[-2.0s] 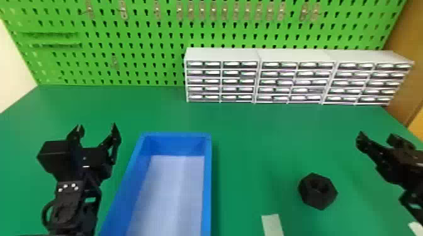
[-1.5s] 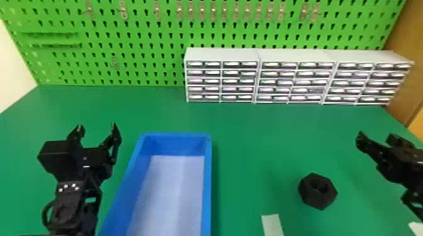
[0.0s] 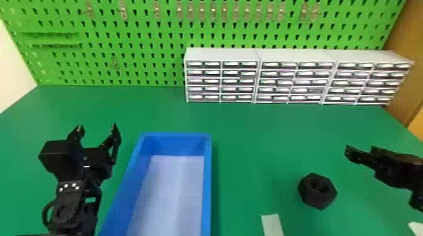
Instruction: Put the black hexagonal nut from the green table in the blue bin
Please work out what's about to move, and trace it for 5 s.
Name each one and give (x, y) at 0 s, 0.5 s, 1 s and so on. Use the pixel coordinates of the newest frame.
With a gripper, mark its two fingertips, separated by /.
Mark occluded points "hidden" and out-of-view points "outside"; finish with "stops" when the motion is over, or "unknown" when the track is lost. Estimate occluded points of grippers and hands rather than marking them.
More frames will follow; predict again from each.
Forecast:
robot's right gripper: (346, 148)/(368, 149) (340, 157)/(361, 157) (336, 167)/(355, 166) (334, 172)/(353, 170) (332, 173)/(350, 171) (328, 175)/(346, 173) (322, 178)/(339, 175) (315, 179)/(332, 176) (308, 180)/(325, 177) (300, 181)/(316, 178) (298, 186)/(313, 183)

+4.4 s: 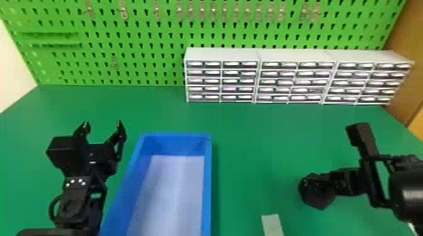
black hexagonal nut: (317, 191) (317, 191) (319, 192) (318, 193) (319, 193) (320, 193) (323, 185) (327, 172) (331, 159) (341, 137) (344, 117)
robot's left gripper: (95, 120)/(123, 120) (96, 120)/(124, 119) (99, 119)/(126, 119) (101, 119)/(128, 118) (100, 118)/(127, 117) (100, 118)/(127, 117) (101, 118)/(128, 117) (102, 118)/(129, 117) (104, 119)/(131, 118) stops
robot's right gripper: (302, 181)/(318, 177) (297, 186)/(313, 182) (297, 192)/(312, 188) (295, 198)/(309, 195) (298, 199)/(305, 197) (302, 194)/(310, 192) (310, 188)/(316, 187) (315, 181)/(321, 181) (319, 159)/(324, 158) (326, 132)/(332, 132) (333, 111)/(341, 111)

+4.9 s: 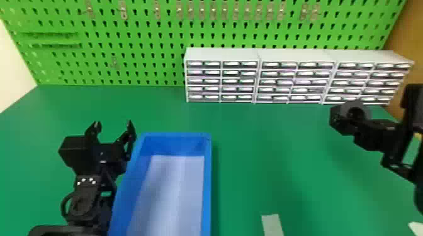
black hexagonal nut: (351, 117) (314, 117) (277, 117) (245, 121) (219, 131) (193, 142) (179, 150) (172, 187) (151, 205) (147, 208) (147, 209)
robot's left gripper: (106, 120)/(133, 119) (107, 120)/(134, 120) (109, 120)/(135, 120) (112, 119)/(138, 119) (112, 117)/(138, 117) (113, 116)/(139, 116) stops
robot's right gripper: (335, 114)/(342, 114) (308, 107)/(314, 106) (268, 113)/(274, 111) (232, 121)/(238, 119) (200, 135)/(206, 132) (179, 147)/(184, 143) (165, 156)/(171, 152) (159, 165)/(167, 158) (161, 170)/(183, 152) (173, 161)/(195, 145) (209, 129)/(232, 119)

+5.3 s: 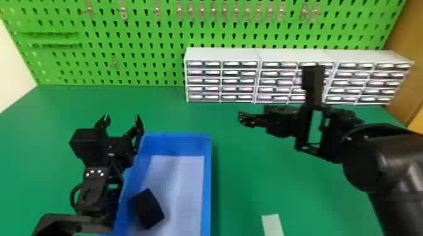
robot's left gripper: (114, 113)/(140, 114) (115, 115)/(141, 115) (116, 115)/(142, 116) (118, 117)/(143, 117) (118, 119)/(143, 119) (120, 121)/(146, 122) (122, 121)/(148, 121) (123, 118)/(149, 119) (124, 117)/(149, 117) (122, 115)/(148, 116) (120, 116)/(146, 116)
robot's right gripper: (237, 113)/(261, 107) (279, 103)/(305, 101) (310, 95)/(342, 98) (327, 110)/(364, 117) (320, 130)/(360, 135) (313, 139)/(356, 143) (297, 140)/(339, 143) (298, 137)/(339, 140) stops

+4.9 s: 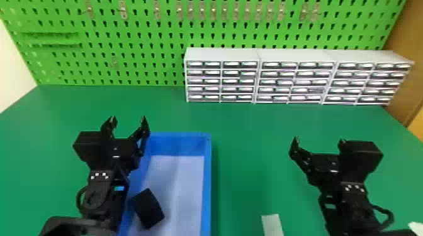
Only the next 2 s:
robot's left gripper: (121, 115)/(146, 115) (119, 118)/(144, 118) (115, 119)/(141, 118) stops
robot's right gripper: (298, 136)/(339, 139) (300, 138)/(342, 141) (302, 138)/(344, 141) (306, 138)/(348, 141) (306, 138)/(348, 141)

